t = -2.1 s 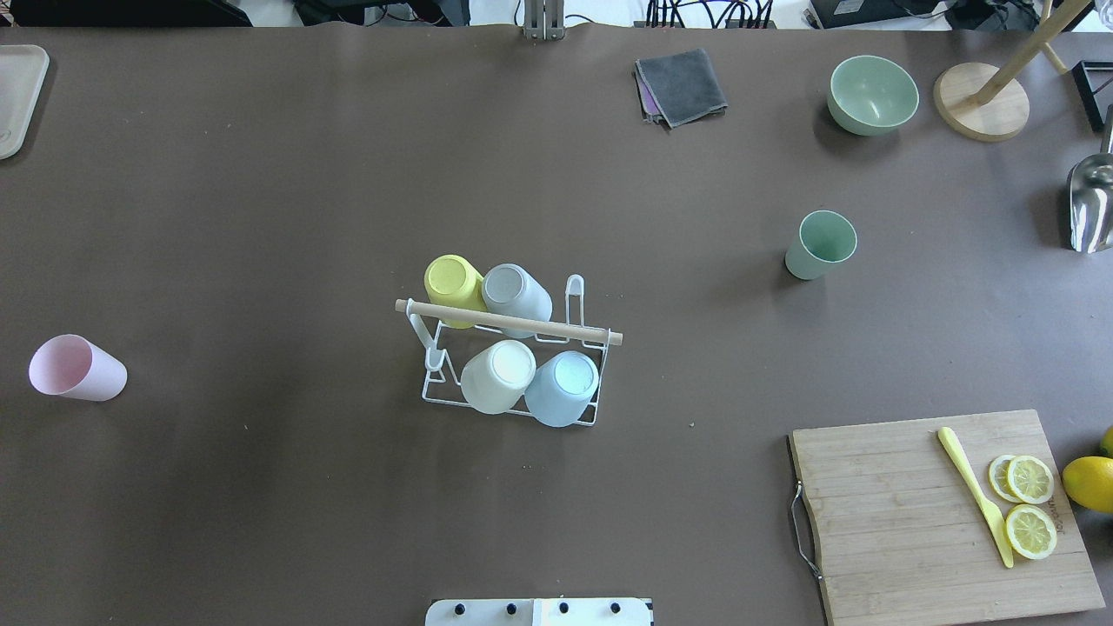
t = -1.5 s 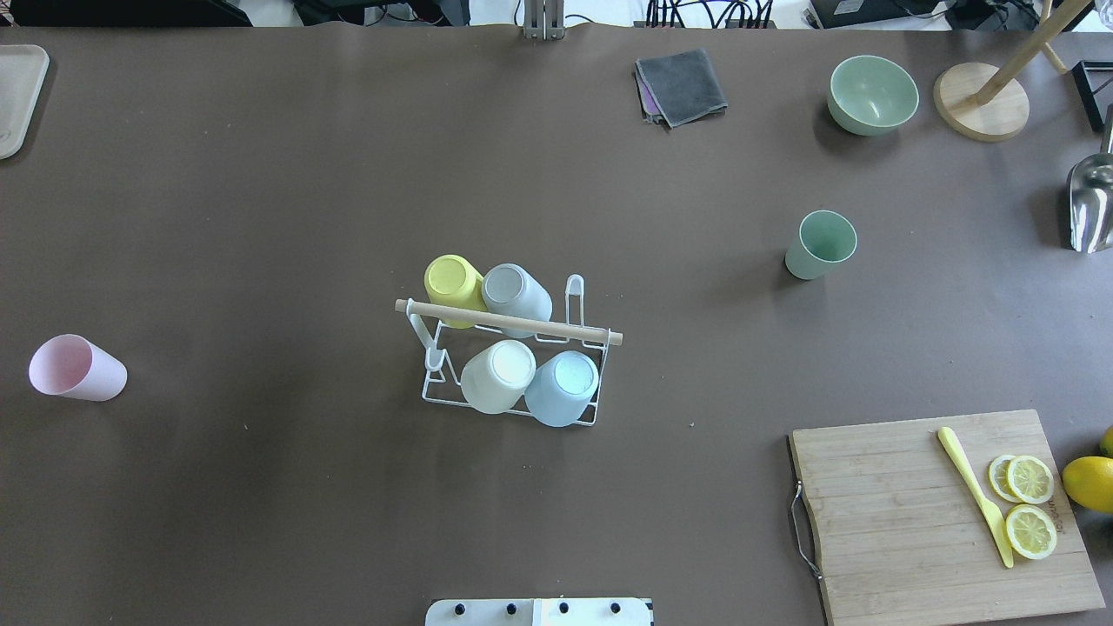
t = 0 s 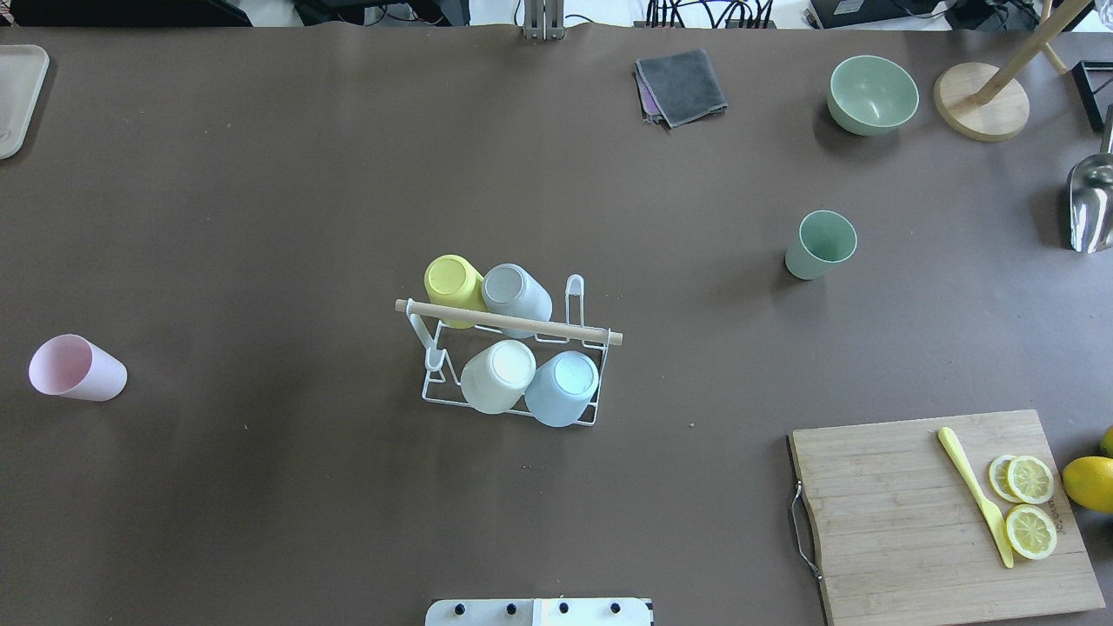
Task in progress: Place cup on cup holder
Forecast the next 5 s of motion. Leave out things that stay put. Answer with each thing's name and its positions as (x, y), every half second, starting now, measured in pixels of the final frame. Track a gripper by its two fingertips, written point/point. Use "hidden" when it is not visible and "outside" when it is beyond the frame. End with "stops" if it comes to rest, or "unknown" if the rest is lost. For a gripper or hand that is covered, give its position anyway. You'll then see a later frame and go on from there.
robot's left gripper: outside outside outside outside outside outside outside outside outside outside outside/(19, 279)
robot's right gripper: outside outside outside outside (1065, 233)/outside (957, 204)/(1021, 188) (850, 177)/(913, 161) (804, 166)/(861, 142) (791, 178)/(843, 145) (783, 203)/(832, 170) (778, 218)/(825, 184)

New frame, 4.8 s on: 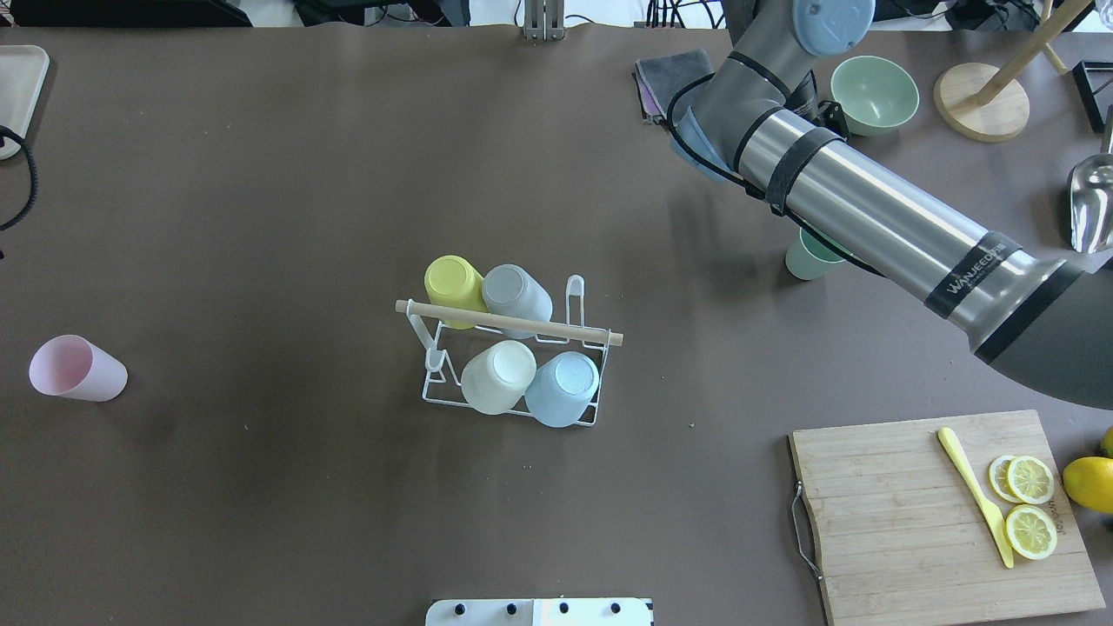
mint green cup: (821, 245) (821, 245) (821, 245) hidden hidden hidden hidden hidden hidden hidden (804, 117)
robot's left gripper: outside outside/(51, 284) (16, 276)/(71, 311) (56, 306)/(106, 343) (61, 319)/(107, 360) (56, 329)/(98, 374) (45, 332)/(84, 379) (41, 342)/(79, 389) (36, 346)/(68, 385) (59, 311)/(88, 347) (117, 303)/(145, 341)
robot's right gripper: (779, 215)/(827, 182) (779, 229)/(824, 195) (784, 247)/(826, 212) (790, 253)/(831, 217) (791, 257)/(831, 222) (788, 264)/(829, 229) (795, 271)/(836, 236) (805, 271)/(845, 236) (819, 240)/(851, 213) (819, 171)/(853, 144) (795, 147)/(827, 120)

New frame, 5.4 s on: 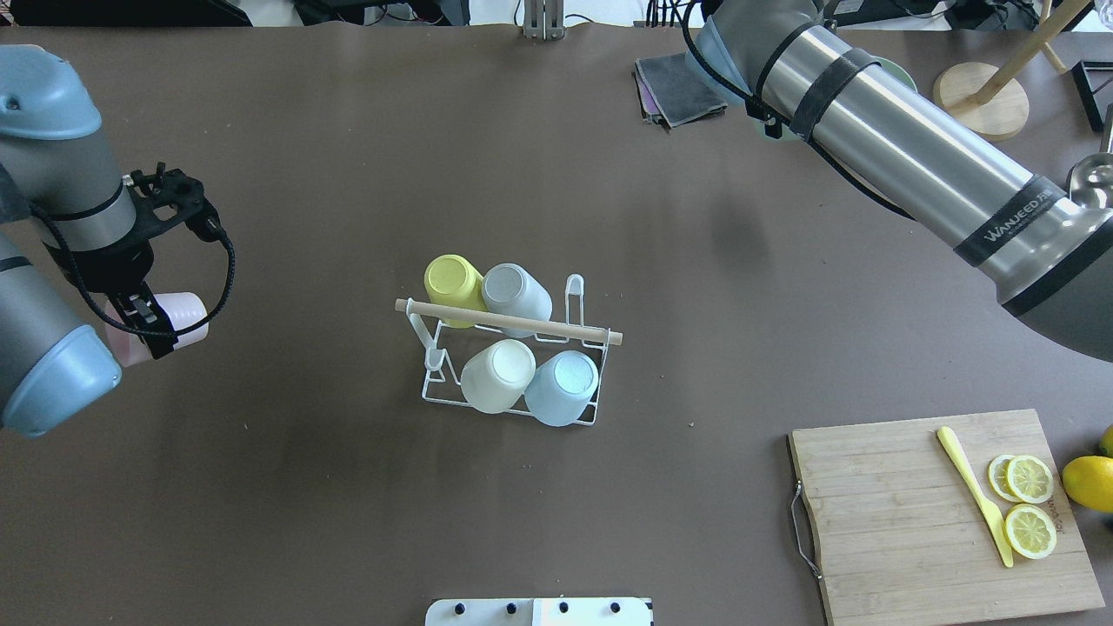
pink cup: (156, 325) (178, 285) (203, 243) (255, 189) (286, 200) (334, 285) (361, 322) (380, 335) (402, 341) (411, 339) (411, 334)
mint green cup: (784, 103) (766, 80) (749, 56) (743, 20) (723, 15) (619, 77) (594, 157) (571, 206) (565, 221) (558, 234) (558, 250)
robot's left gripper: (132, 311)/(161, 349) (156, 293)/(186, 334) (193, 224)/(223, 273) (264, 169)/(302, 224) (305, 201)/(348, 256) (331, 263)/(371, 311) (356, 300)/(394, 345) (382, 315)/(420, 357) (400, 319)/(438, 360) (405, 319)/(443, 359) (398, 311)/(437, 349)
robot's right gripper: (774, 136)/(806, 108) (734, 108)/(766, 81) (721, 72)/(754, 46) (716, 29)/(751, 6) (677, 25)/(711, 2) (598, 89)/(628, 65) (572, 169)/(593, 137) (548, 227)/(564, 189) (545, 243)/(560, 206) (534, 254)/(549, 217) (533, 273)/(548, 236)

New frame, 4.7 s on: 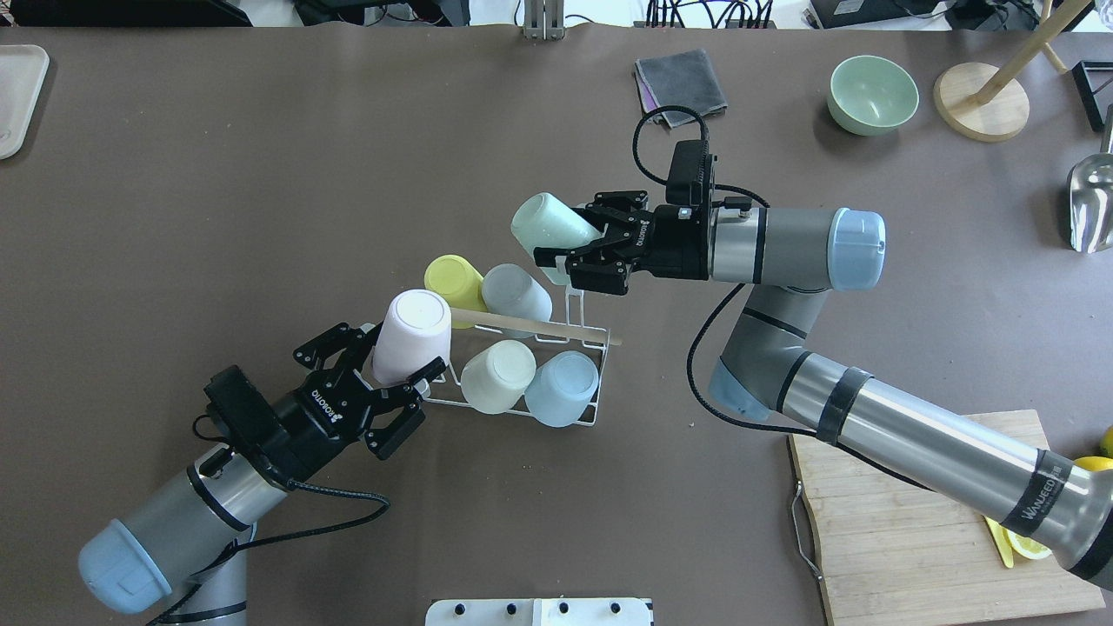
pink cup: (412, 339) (411, 331) (427, 338) (433, 350) (438, 360) stops
mint green cup: (555, 237) (559, 257) (570, 268) (574, 285) (577, 299) stops
robot's left gripper: (402, 315)/(440, 355) (400, 312)/(439, 349) (420, 317)/(458, 354) (414, 316)/(457, 357) (402, 311)/(455, 361) (353, 309)/(412, 358) (311, 309)/(374, 344) (195, 275)/(263, 294) outside outside outside
robot's right gripper: (530, 262)/(546, 225) (538, 276)/(553, 238) (550, 276)/(564, 238) (558, 264)/(580, 215) (589, 183)/(617, 139) (629, 87)/(674, 57) (688, 79)/(744, 60) (782, 82)/(846, 63) (916, 114)/(987, 91) (1086, 187)/outside outside

